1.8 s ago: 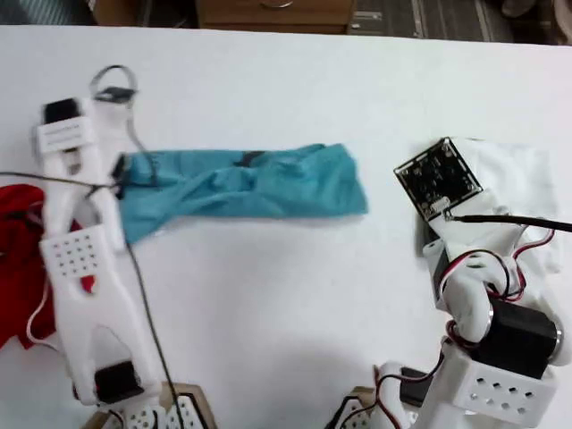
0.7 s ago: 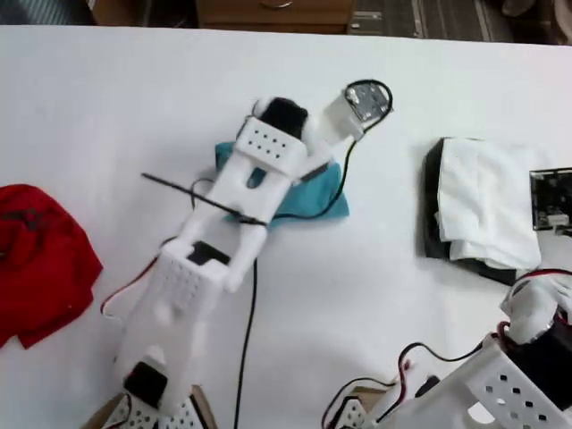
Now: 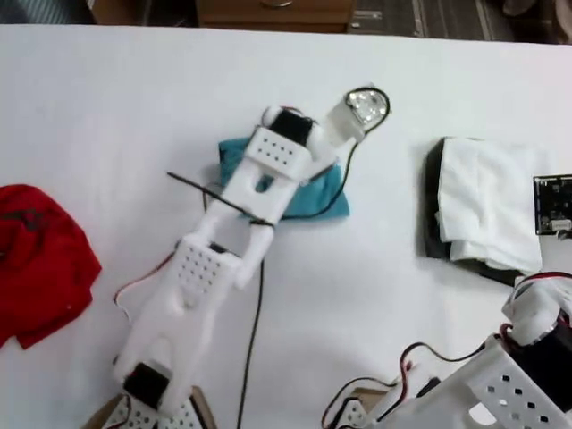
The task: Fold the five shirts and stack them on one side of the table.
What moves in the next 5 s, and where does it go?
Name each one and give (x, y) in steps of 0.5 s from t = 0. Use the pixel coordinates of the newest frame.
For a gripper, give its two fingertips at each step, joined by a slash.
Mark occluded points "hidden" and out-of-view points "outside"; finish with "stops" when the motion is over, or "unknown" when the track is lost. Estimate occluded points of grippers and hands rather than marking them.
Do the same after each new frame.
left gripper: (314, 181)/(308, 178) (337, 183)/(320, 173) (291, 169)/(273, 160) (305, 179)/(290, 171) (309, 171)/(294, 163) (311, 172)/(296, 164) (335, 194)/(322, 186) (293, 172)/(278, 166) (248, 159)/(233, 155) (237, 156)/(223, 152) (229, 145)/(214, 142)
right gripper: (535, 286)/(538, 278) (523, 282)/(526, 274) (520, 281)/(523, 273) (518, 281)/(522, 273) (518, 281)/(522, 273) (519, 280)/(522, 272) (509, 271)/(513, 263) (434, 234)/(439, 226) (363, 221)/(368, 212) (343, 219)/(349, 209) (349, 215)/(356, 204)

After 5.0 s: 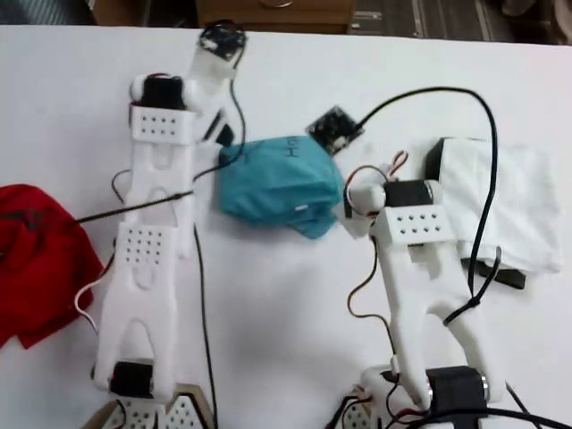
teal shirt: (288, 185) (288, 185) (288, 185) (288, 185) (288, 186) (295, 195) (306, 210) (304, 210) stops
left gripper: (229, 145)/(214, 142) (206, 147)/(191, 146) (183, 150)/(168, 149) (161, 153)/(145, 153) stops
right gripper: (349, 215)/(356, 204) (329, 192)/(336, 178) (310, 168)/(316, 152) (290, 144)/(296, 126) (283, 168)/(287, 156) (292, 177)/(296, 169) (310, 179)/(314, 170) (306, 172)/(309, 158) (299, 174)/(302, 155) (296, 186)/(298, 167) (295, 187)/(298, 179)

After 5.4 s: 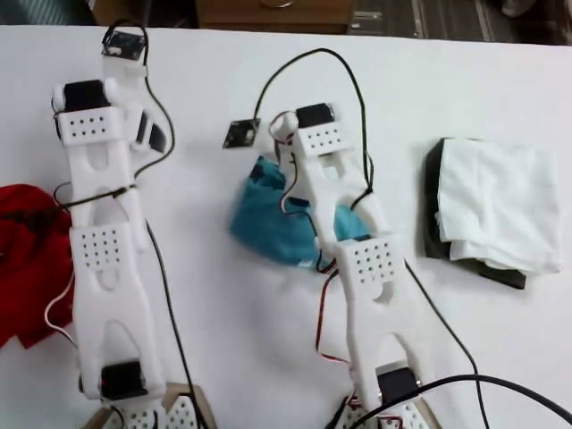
teal shirt: (300, 214) (343, 201) (385, 188) (427, 175) (460, 166) (465, 165) (438, 174) (467, 179) (495, 188) (501, 198) (503, 198)
left gripper: (162, 153)/(146, 153) (173, 153)/(157, 152) (184, 153)/(168, 151) (195, 153)/(179, 150) (208, 154)/(192, 151) (215, 155)/(199, 151) (214, 155)/(198, 151) (215, 155)/(199, 151) (215, 155)/(199, 151) (216, 158)/(200, 155) (216, 169)/(201, 166)
right gripper: (294, 189)/(298, 181) (344, 180)/(348, 172) (393, 170)/(398, 163) (442, 161)/(448, 154) (477, 157)/(483, 150) (483, 154)/(488, 147) (454, 153)/(459, 146) (500, 156)/(506, 149) (530, 174)/(535, 167) (538, 199)/(544, 190) (538, 198)/(548, 183)

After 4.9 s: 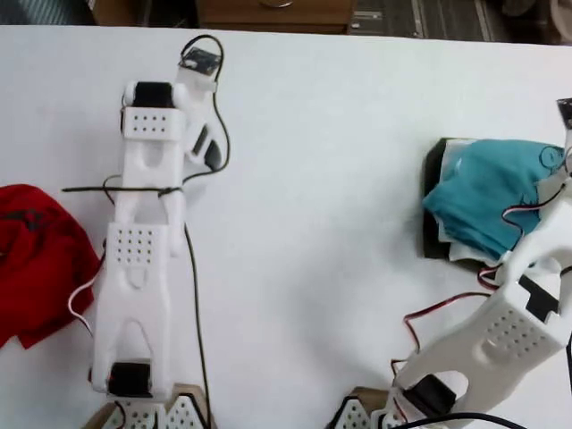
right gripper: (544, 201)/(553, 187) (519, 189)/(530, 172) (528, 210)/(541, 195) (527, 217)/(538, 203) (535, 225)/(545, 212) (529, 230)/(539, 218) (509, 236)/(517, 226) (510, 233)/(518, 223) (536, 232)/(544, 223) (544, 230)/(552, 220) outside

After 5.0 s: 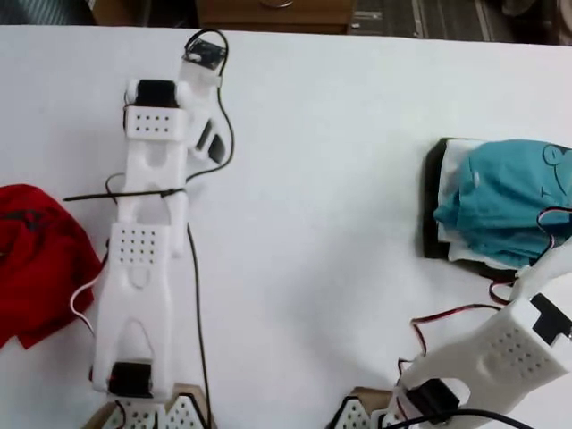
red shirt: (38, 265) (38, 265) (38, 265) (38, 265) (38, 265) (38, 264) (40, 258) (63, 239) (156, 203) (245, 184) (245, 185)
left gripper: (220, 164)/(205, 161) (214, 139)/(197, 136) (163, 140)/(146, 140) (53, 156)/(38, 163) outside outside outside (75, 186)/(70, 188) (197, 144)/(188, 142) (228, 120)/(213, 117) (166, 98)/(148, 98)
right gripper: outside outside (554, 182)/(562, 171) (517, 174)/(524, 163) (475, 173)/(483, 163) (470, 186)/(477, 176) (473, 187)/(480, 177) (481, 189)/(489, 179) (492, 190)/(499, 181) (460, 184)/(467, 174) (334, 183)/(339, 170)

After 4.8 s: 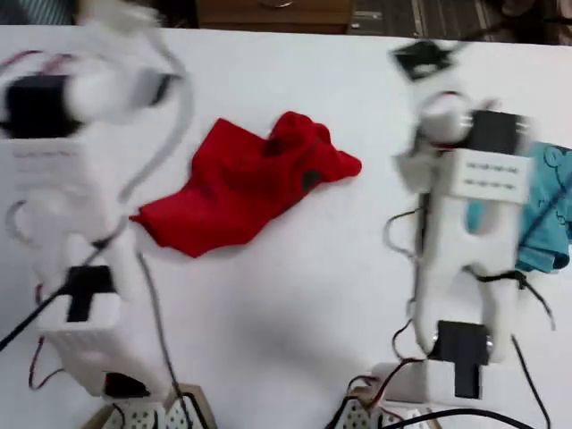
red shirt: (245, 185) (245, 185) (246, 184) (246, 183) (248, 182) (256, 179) (261, 178) (264, 177) (267, 176) stops
left gripper: (166, 98)/(148, 98) outside outside outside outside outside (168, 176)/(139, 172) (192, 183)/(162, 178) (216, 190)/(185, 185) (216, 195)/(201, 192) (211, 196)/(205, 194)
right gripper: (411, 173)/(417, 164) (218, 198)/(223, 181) (200, 205)/(204, 191) (183, 212)/(186, 202) (173, 211)/(176, 204) (196, 180)/(200, 173) (214, 174)/(217, 167) (235, 165)/(239, 157) (256, 155)/(260, 148) (269, 149)/(273, 142) (312, 135)/(317, 128)

